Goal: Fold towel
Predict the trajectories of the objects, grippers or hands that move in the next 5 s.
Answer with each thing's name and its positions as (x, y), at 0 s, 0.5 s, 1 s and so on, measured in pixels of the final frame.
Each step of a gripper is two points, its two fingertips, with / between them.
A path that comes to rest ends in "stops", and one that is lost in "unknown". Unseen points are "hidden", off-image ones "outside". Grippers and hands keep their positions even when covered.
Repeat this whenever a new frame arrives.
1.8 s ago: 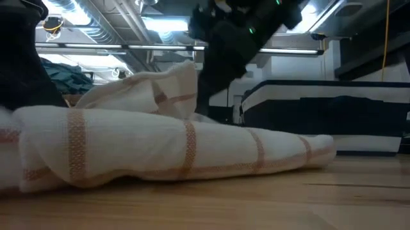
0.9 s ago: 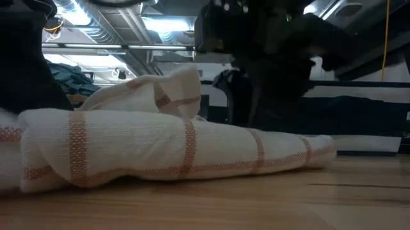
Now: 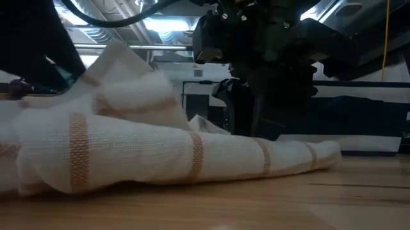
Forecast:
white towel with red stripes: (141, 137) (142, 141) (142, 145) (143, 149) (140, 143) (138, 141) (138, 144) (138, 145) (140, 149) (148, 147) (160, 141)
left gripper: (82, 77)/(65, 91) (96, 95)/(82, 104) (111, 113)/(99, 118) (125, 131)/(115, 131) (79, 126)/(68, 126) (60, 100)/(57, 93) (86, 54)/(100, 32) (97, 77)/(108, 56) (99, 140)/(89, 119) (110, 154)/(93, 137) (122, 120)/(115, 116)
right gripper: (261, 149)/(241, 144) (260, 149)/(240, 143) (258, 148)/(239, 142) (257, 147)/(238, 142) (256, 147)/(237, 142) (255, 139)/(236, 134) (262, 122)/(241, 118) (281, 141)/(253, 131) (281, 163)/(252, 144) (301, 161)/(280, 145) (336, 151)/(327, 142)

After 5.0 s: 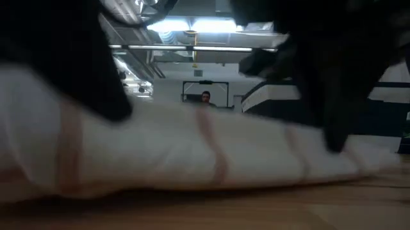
white towel with red stripes: (160, 141) (147, 104) (137, 88) (130, 103) (123, 118) (124, 126) (127, 132) (130, 137) (129, 133) stops
yellow towel: hidden hidden (123, 160) (118, 156) (113, 153) (112, 152) stops
left gripper: (122, 120)/(115, 116) outside outside outside (90, 61)/(83, 61) (87, 85)/(79, 85) (84, 115)/(75, 115) (70, 132)/(60, 132) (82, 88)/(76, 87) (81, 74)/(76, 72) (74, 70)/(69, 68)
right gripper: (336, 151)/(327, 142) (262, 79)/(256, 74) (210, 42)/(206, 39) (192, 57)/(188, 55) (173, 73)/(170, 71) (171, 97)/(167, 95) (173, 123)/(167, 121) (175, 132)/(168, 131) (165, 109)/(161, 108) (180, 119)/(174, 114) (203, 139)/(194, 130)

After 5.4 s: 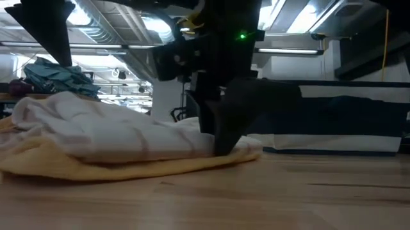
white towel with red stripes: (128, 132) (143, 130) (161, 132) (197, 138) (247, 146) (326, 150) (379, 149) (389, 149) (381, 147) (382, 147) (377, 148)
yellow towel: (112, 149) (125, 147) (139, 148) (141, 148) (138, 146) (145, 148) stops
left gripper: (69, 66)/(64, 65) (88, 75)/(83, 74) (101, 107)/(93, 106) (94, 131)/(84, 131) (80, 141)/(70, 141) (65, 146)/(56, 146) stops
right gripper: (220, 155)/(209, 143) (238, 156)/(232, 149) (260, 157)/(255, 151) (299, 159)/(294, 153) (352, 163)/(347, 156) outside outside outside outside outside outside

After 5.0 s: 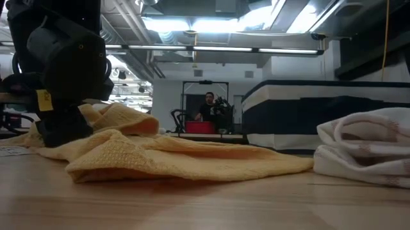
white towel with red stripes: (377, 148) (377, 148) (377, 148) (377, 148) (378, 148) (393, 149) (397, 149) stops
yellow towel: (147, 148) (147, 148) (147, 148) (155, 149) (167, 151) (185, 156) (189, 157) stops
left gripper: (61, 146)/(53, 146) (63, 146)/(54, 146) (62, 144)/(53, 144) (63, 142)/(55, 141) (68, 140)/(60, 139) (96, 125)/(91, 124) (99, 106)/(96, 102) (94, 87)/(94, 79) (88, 68)/(92, 56) (67, 95)/(73, 87) (44, 130)/(54, 126)
right gripper: outside outside outside outside (336, 73)/(340, 77) (336, 72)/(340, 76) (327, 67)/(331, 63) (316, 62)/(320, 49) (305, 57)/(309, 34) (284, 58)/(287, 35) (265, 61)/(267, 40)

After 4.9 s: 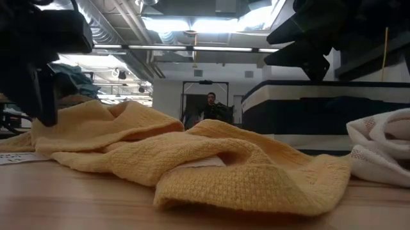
yellow towel: (189, 157) (189, 157) (189, 156) (185, 148) (180, 139) (177, 135) stops
left gripper: (47, 126)/(54, 123) (31, 148)/(52, 141) (56, 134)/(65, 128) (107, 93)/(111, 88) (162, 47)/(165, 42) (184, 27)/(187, 24) (190, 22)/(192, 19) (184, 31)/(186, 26) (123, 33)/(137, 13) (80, 67)/(80, 57) (38, 100)/(23, 101)
right gripper: (265, 61)/(267, 40) (265, 61)/(267, 40) (265, 61)/(267, 40) (243, 52)/(244, 33) (217, 41)/(214, 23) (200, 33)/(193, 22) (193, 27)/(193, 22) (193, 32)/(193, 27) stops

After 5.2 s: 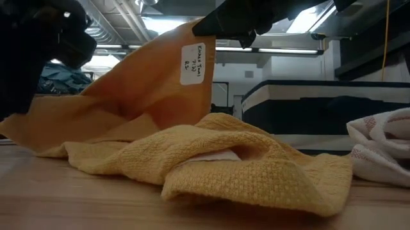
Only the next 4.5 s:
yellow towel: (178, 134) (178, 134) (177, 128) (165, 112) (146, 92) (135, 77) (137, 70) (136, 64) stops
left gripper: (20, 114)/(0, 118) (33, 125)/(19, 120) (38, 105)/(34, 99) outside outside outside outside outside outside outside

